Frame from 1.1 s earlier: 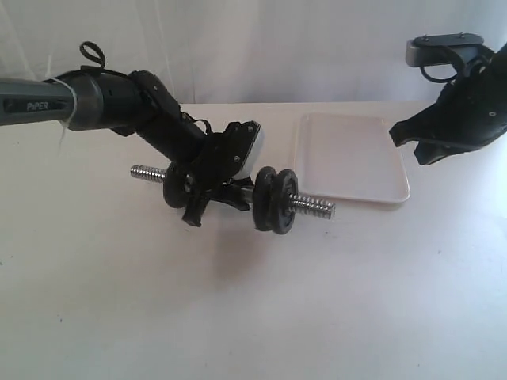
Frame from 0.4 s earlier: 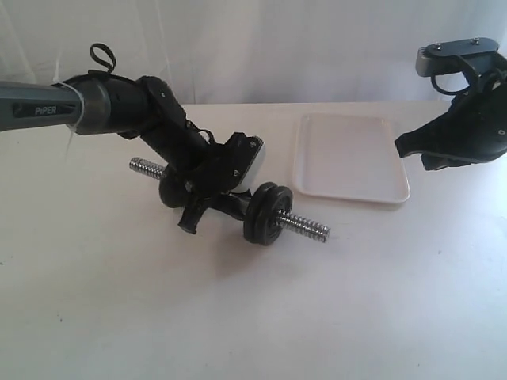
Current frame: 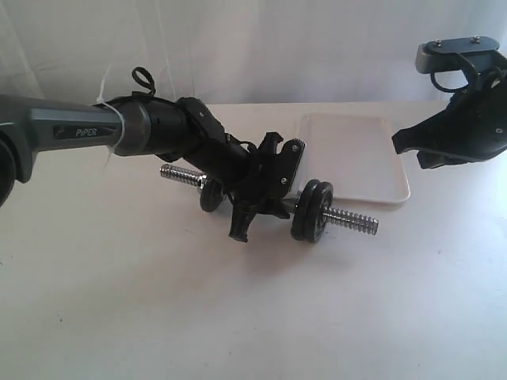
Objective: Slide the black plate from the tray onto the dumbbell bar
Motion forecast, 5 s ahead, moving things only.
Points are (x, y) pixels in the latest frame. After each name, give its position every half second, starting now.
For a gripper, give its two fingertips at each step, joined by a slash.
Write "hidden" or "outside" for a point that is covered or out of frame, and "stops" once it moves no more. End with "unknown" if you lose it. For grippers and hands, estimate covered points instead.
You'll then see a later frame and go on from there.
chrome dumbbell bar with plates: (268, 199) (271, 197) (272, 197) (273, 193) (273, 188) stops
black weight plate: (319, 212) (323, 207) (323, 209) (329, 199) (334, 189) (338, 181) stops
robot's left gripper: (294, 190)/(288, 211) (298, 187)/(293, 209) (300, 185)/(295, 212) (322, 103)/(342, 143) (328, 124)/(330, 128) (242, 150)/(243, 152) (62, 151)/(65, 152) outside outside outside outside
robot's right gripper: (421, 160)/(421, 160) (421, 161)/(421, 161) (421, 161)/(421, 161) (420, 161)/(421, 161) (420, 161)/(421, 161) (421, 162)/(421, 162) (465, 247)/(465, 247) outside outside outside outside

